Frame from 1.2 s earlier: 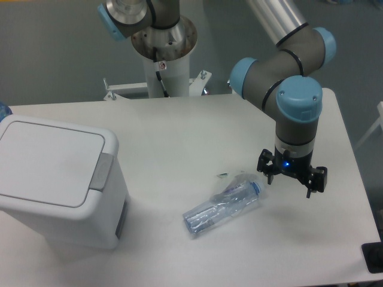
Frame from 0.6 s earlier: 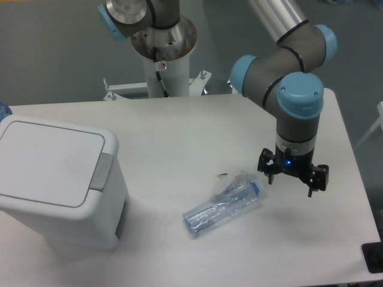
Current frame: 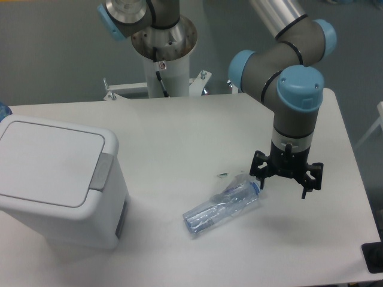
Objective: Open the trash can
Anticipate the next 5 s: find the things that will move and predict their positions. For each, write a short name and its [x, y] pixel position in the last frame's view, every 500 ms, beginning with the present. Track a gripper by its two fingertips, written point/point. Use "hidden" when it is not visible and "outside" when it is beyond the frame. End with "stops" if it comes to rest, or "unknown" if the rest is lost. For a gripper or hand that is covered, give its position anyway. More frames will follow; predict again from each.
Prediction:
white trash can lid: [48, 163] [48, 163] [48, 163] [48, 163] [48, 163] [48, 163] [48, 163] [48, 163] [48, 163] [48, 163] [18, 142]
gripper: [302, 197]/[264, 188] [284, 205]/[245, 202] [255, 203]/[212, 200] [211, 195]/[164, 189] [152, 195]/[104, 184] [148, 190]/[102, 180] stops

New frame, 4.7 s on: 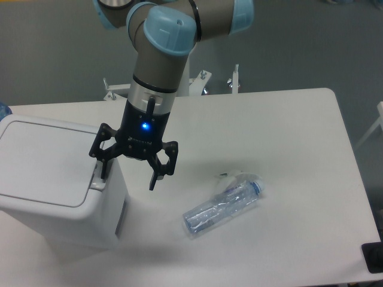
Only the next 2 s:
white trash can lid: [48, 163] [4, 132] [1, 138] stops
gripper: [146, 192]/[101, 182] [146, 192]/[101, 182] [146, 190]/[100, 180] [218, 189]/[173, 183] [298, 202]/[258, 197]

